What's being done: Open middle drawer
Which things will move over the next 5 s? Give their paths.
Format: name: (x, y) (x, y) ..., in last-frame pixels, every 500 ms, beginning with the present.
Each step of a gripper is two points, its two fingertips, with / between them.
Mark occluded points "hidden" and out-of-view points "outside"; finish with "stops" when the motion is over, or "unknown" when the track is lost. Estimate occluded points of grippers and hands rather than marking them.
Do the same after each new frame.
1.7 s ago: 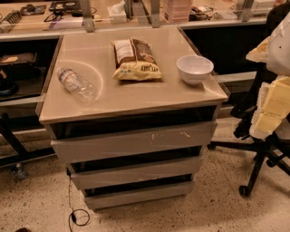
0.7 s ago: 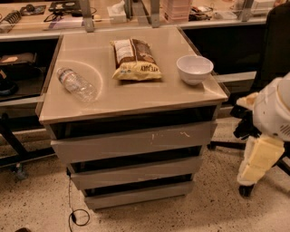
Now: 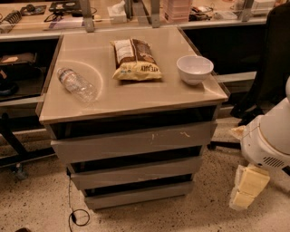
robot gripper: (230, 131)/(237, 208) (211, 149)/(217, 217) (193, 160)/(198, 222) (188, 164)/(192, 223) (184, 165)/(186, 220) (181, 164)/(181, 216) (178, 164)/(175, 212) (176, 161)/(172, 206) (175, 160)/(171, 203) (174, 158)/(169, 199) (173, 156)/(167, 196)

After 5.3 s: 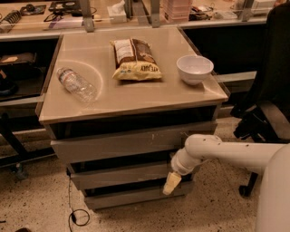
gray wooden drawer: (136, 165) (136, 167) (136, 168) (137, 173) stops
robot gripper: (172, 155)/(166, 193) (171, 158)/(165, 198) (171, 160)/(165, 202) (175, 168)/(170, 212) (179, 173)/(175, 220) (181, 174)/(176, 222) (180, 173)/(175, 221) (178, 172)/(173, 218) (175, 170)/(170, 214) (174, 166)/(169, 209) (173, 167)/(167, 210)

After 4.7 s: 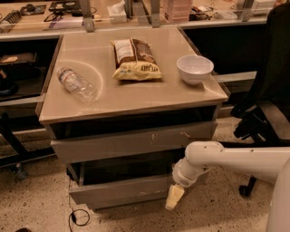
gray wooden drawer: (137, 175) (137, 175) (138, 177) (138, 179) (139, 183) (140, 187) (140, 189) (140, 191) (140, 192) (141, 193) (141, 194)
robot gripper: (173, 165)/(168, 208) (172, 168)/(167, 211) (173, 171)/(167, 215) (174, 175)/(169, 218) (178, 181)/(173, 226) (182, 187)/(177, 230) (183, 190)/(179, 230) (183, 192)/(179, 230) (182, 193)/(179, 230) (183, 195)/(181, 230) (184, 197)/(182, 230)

